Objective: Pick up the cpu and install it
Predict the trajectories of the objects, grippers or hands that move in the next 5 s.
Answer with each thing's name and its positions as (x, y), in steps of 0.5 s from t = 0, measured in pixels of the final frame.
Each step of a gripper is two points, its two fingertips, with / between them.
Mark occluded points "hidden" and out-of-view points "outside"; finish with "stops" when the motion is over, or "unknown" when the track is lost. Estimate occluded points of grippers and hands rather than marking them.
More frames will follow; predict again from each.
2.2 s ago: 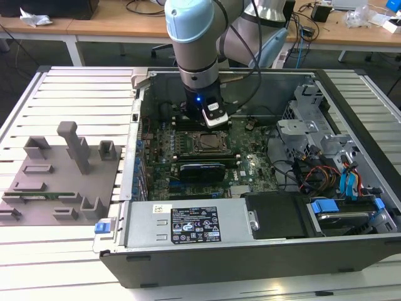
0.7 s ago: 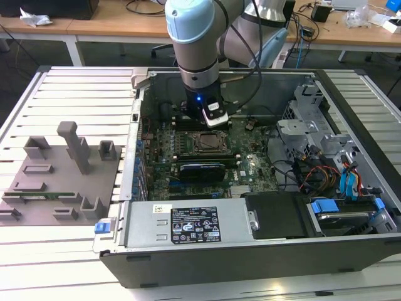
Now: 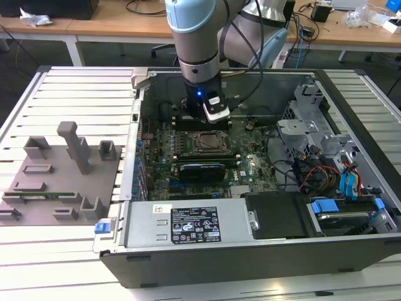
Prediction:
gripper: (211, 130)/(210, 130) (210, 135)/(210, 135) (209, 139)/(209, 139) (209, 139)/(209, 139) (208, 140)/(207, 140) (208, 139)/(208, 139) (209, 139)/(208, 139) (209, 136)/(209, 136) (209, 132)/(209, 132) stops

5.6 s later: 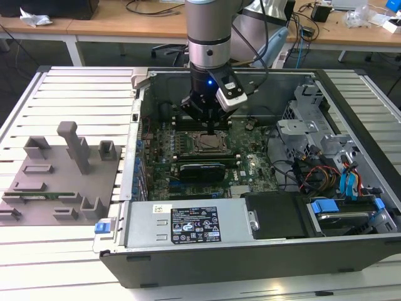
gripper: (211, 134)/(211, 134) (211, 134)/(211, 134) (211, 134)/(211, 134) (211, 134)/(211, 134) (211, 131)/(211, 131) (211, 130)/(211, 130) (212, 132)/(211, 132) (212, 137)/(212, 137) (213, 141)/(212, 141) (210, 143)/(210, 143) (210, 145)/(210, 145)

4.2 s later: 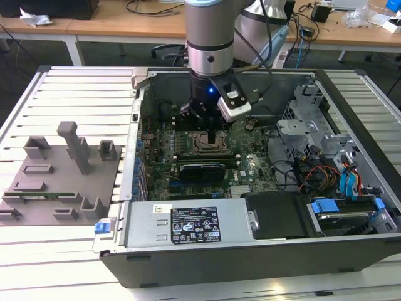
gripper: (212, 142)/(211, 142) (210, 144)/(210, 144) (209, 145)/(209, 145) (207, 146)/(207, 146) (206, 146)/(206, 146) (204, 148)/(203, 148) (200, 148)/(200, 148) (200, 150)/(199, 150) stops

